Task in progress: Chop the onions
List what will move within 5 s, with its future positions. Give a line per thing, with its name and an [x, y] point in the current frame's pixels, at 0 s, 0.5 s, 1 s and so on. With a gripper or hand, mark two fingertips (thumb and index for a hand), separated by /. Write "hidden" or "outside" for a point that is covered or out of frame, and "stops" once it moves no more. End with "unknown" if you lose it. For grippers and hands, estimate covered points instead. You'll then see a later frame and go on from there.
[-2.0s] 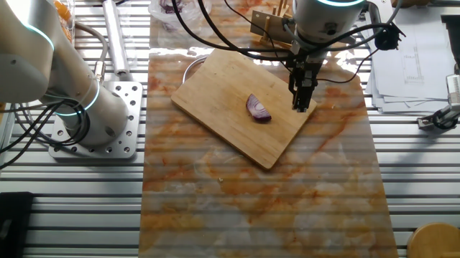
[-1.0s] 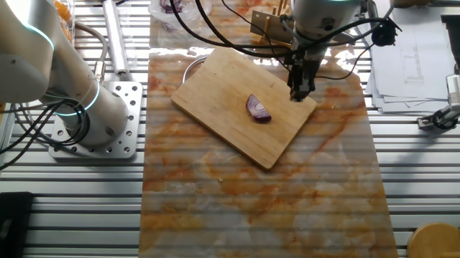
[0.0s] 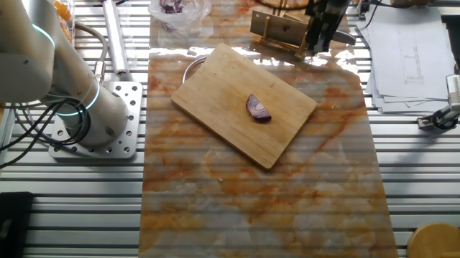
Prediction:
gripper: [308, 56]/[308, 56] [313, 44]/[313, 44] [313, 44]/[313, 44] [312, 44]/[312, 44] [313, 43]/[313, 43] [312, 43]/[312, 43] [312, 29]/[312, 29] [310, 14]/[308, 26] [304, 12]/[302, 23] [300, 17]/[300, 28] [297, 24]/[298, 35]

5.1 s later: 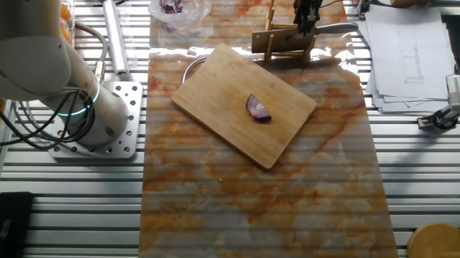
steel cleaver: [298, 37] [298, 37] [298, 37] [298, 37] [298, 37] [298, 37] [298, 37] [298, 37] [302, 31] [308, 16] [311, 20]
gripper: [296, 27]/[298, 38] [291, 35]/[294, 46] [291, 39]/[293, 49] [293, 43]/[294, 49] [293, 44]/[294, 49] [293, 45]/[295, 50] [293, 46]/[295, 50] [294, 48]/[294, 48] [297, 43]/[297, 43] [302, 27]/[303, 27] [305, 32]/[305, 33]

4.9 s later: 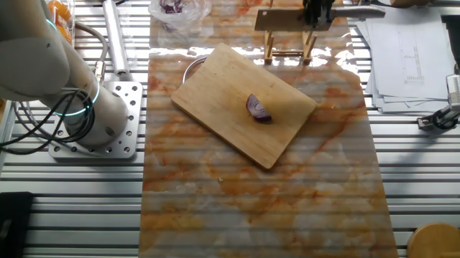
steel cleaver: [311, 17] [310, 32] [310, 32] [308, 37] [293, 55] [281, 71] [275, 77] [273, 79] [273, 79] [273, 79] [272, 84]
wooden knife rack: [289, 37] [289, 37] [289, 37] [289, 37] [289, 37] [291, 36] [302, 34] [310, 32] stops
human hand: outside outside outside outside outside outside outside [245, 10]/[236, 18] [251, 17]/[242, 25] [260, 28]/[253, 38] outside
gripper: [305, 28]/[305, 28] [304, 41]/[305, 41] [304, 42]/[305, 43] [304, 43]/[304, 43] [280, 65]/[281, 66] [271, 81]/[271, 81] [269, 86]/[269, 86] [268, 86]/[268, 86] [268, 85]/[268, 86] [267, 85]/[268, 86] [266, 90]/[267, 90]

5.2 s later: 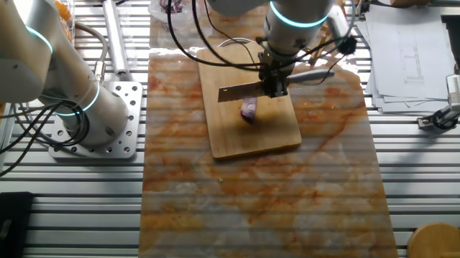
steel cleaver: [271, 87] [267, 87] [261, 86] [260, 87] stops
gripper: [265, 92]/[266, 92] [262, 91]/[262, 92] [256, 92]/[256, 92] [255, 92]/[255, 93] [254, 94]/[254, 94] [254, 95]/[254, 96] [255, 92]/[255, 93] [255, 96]/[255, 97] stops

